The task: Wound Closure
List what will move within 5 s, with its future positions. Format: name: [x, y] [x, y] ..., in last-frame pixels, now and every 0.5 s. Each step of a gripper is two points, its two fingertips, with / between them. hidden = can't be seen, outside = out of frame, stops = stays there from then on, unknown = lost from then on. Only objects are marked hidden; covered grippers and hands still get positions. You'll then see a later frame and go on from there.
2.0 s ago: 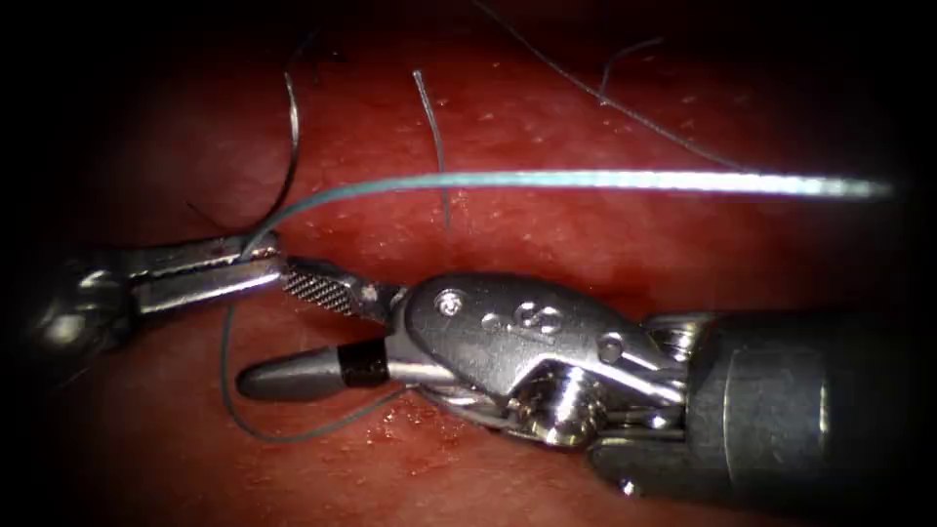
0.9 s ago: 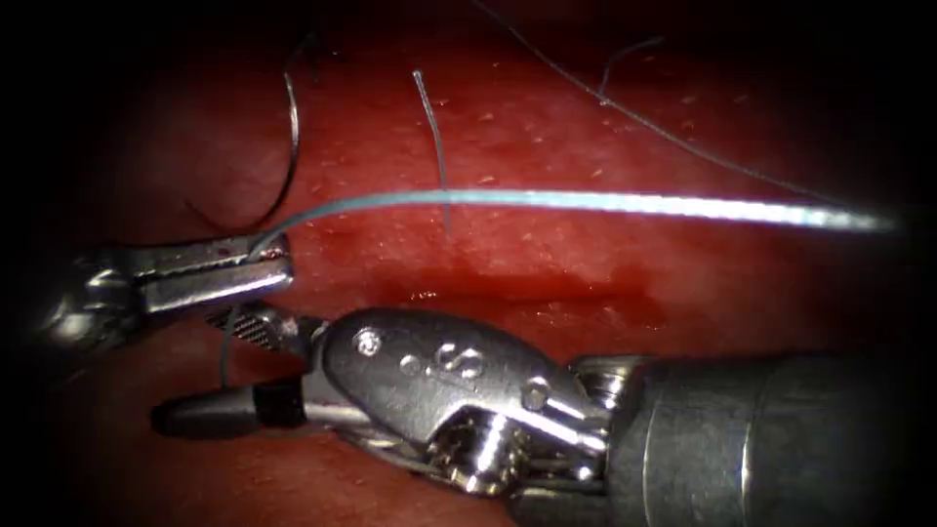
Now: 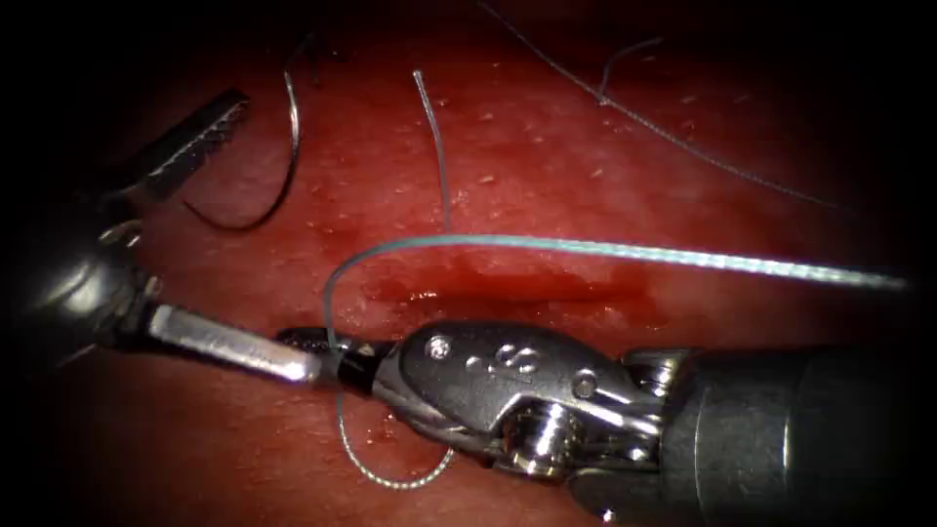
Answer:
blue-green suture thread: [490, 240] [505, 206] [510, 220] [512, 222] [498, 218] [439, 249] [439, 284] [413, 213] [379, 115] [363, 131] [358, 222]
curved suture needle: [281, 193] [281, 193] [281, 193] [281, 193] [280, 192] [275, 189] [267, 200] [266, 204] [267, 206] [270, 208] [274, 211]
left gripper: [244, 98]/[325, 370] [441, 102]/[517, 477] [566, 117]/[608, 362] [633, 151]/[643, 274] [534, 170]/[535, 200] [235, 181]/[237, 213] [229, 312]/[230, 339] [235, 349]/[236, 374] [244, 362]/[245, 385] [309, 378]/[310, 400] [412, 396]/[411, 417]
right gripper: [278, 337]/[277, 351] [305, 307]/[302, 324] [291, 318]/[288, 334] [289, 322]/[286, 338] [327, 319]/[324, 335] [430, 305]/[426, 322] [504, 307]/[499, 323] [558, 250]/[554, 267] [608, 179]/[605, 195] [561, 160]/[557, 176] [448, 174]/[444, 192]

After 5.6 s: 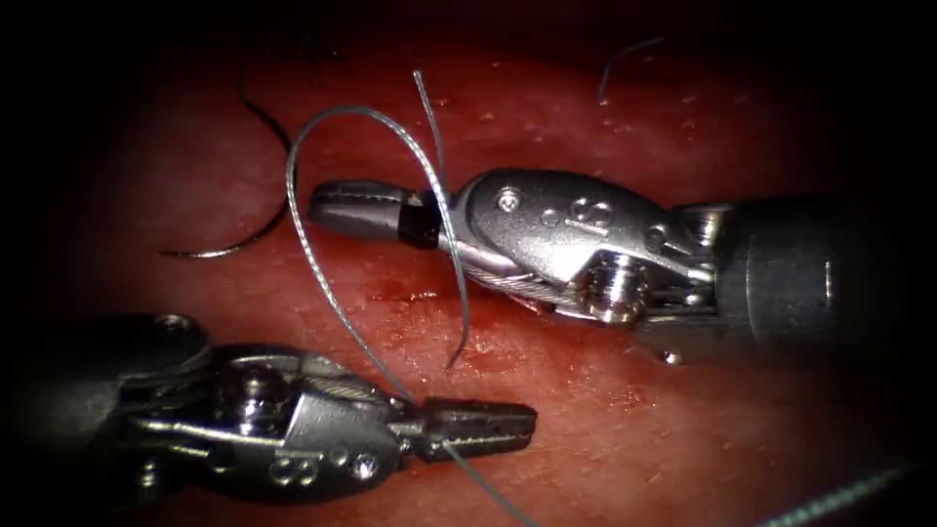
blue-green suture thread: [351, 331] [388, 322] [384, 319] [403, 335] [432, 351] [395, 315] [344, 293] [361, 309] [378, 324] [363, 334] [300, 334]
left gripper: [536, 417]/[533, 438] [587, 408]/[583, 429] [575, 416]/[571, 436] [581, 442]/[576, 463] [580, 471]/[575, 492] [495, 525]/[490, 525] [422, 485]/[419, 505] [476, 472]/[472, 492] [530, 459]/[525, 478] [527, 437]/[522, 457] [440, 402]/[436, 423]
right gripper: [313, 192]/[309, 211] [299, 202]/[296, 221] [319, 180]/[316, 202] [295, 158]/[291, 211] [293, 130]/[286, 234] [397, 174]/[378, 265] [408, 187]/[388, 280] [388, 178]/[374, 268] [368, 169]/[360, 257] [391, 160]/[384, 248] [479, 150]/[464, 243]

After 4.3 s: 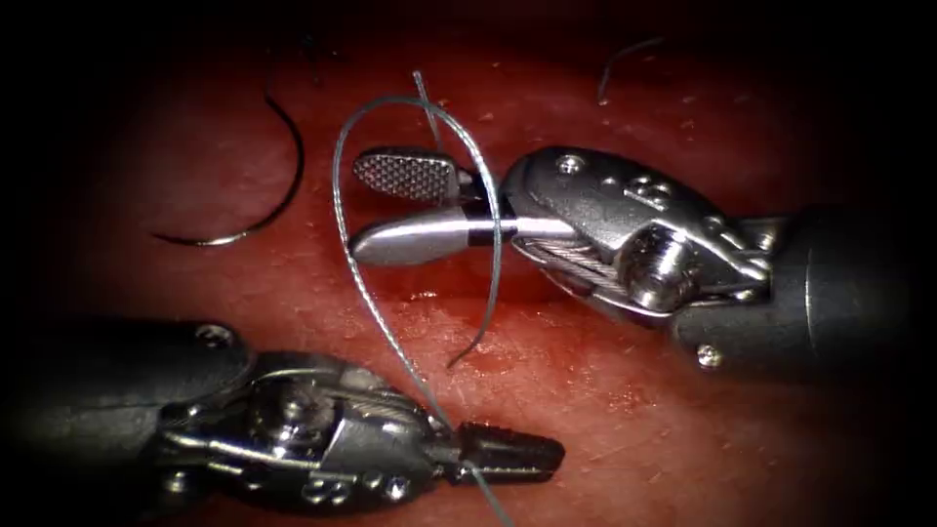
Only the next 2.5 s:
blue-green suture thread: [388, 334] [325, 334] [262, 334] [245, 334] [249, 334] [252, 334]
left gripper: [562, 451]/[556, 470] [475, 416]/[470, 436] [388, 381]/[384, 403] [364, 370]/[361, 392] stops
right gripper: [356, 164]/[351, 250] [444, 154]/[432, 245] [531, 144]/[512, 239] [585, 136]/[565, 228] [593, 134]/[575, 225] [593, 136]/[574, 229]

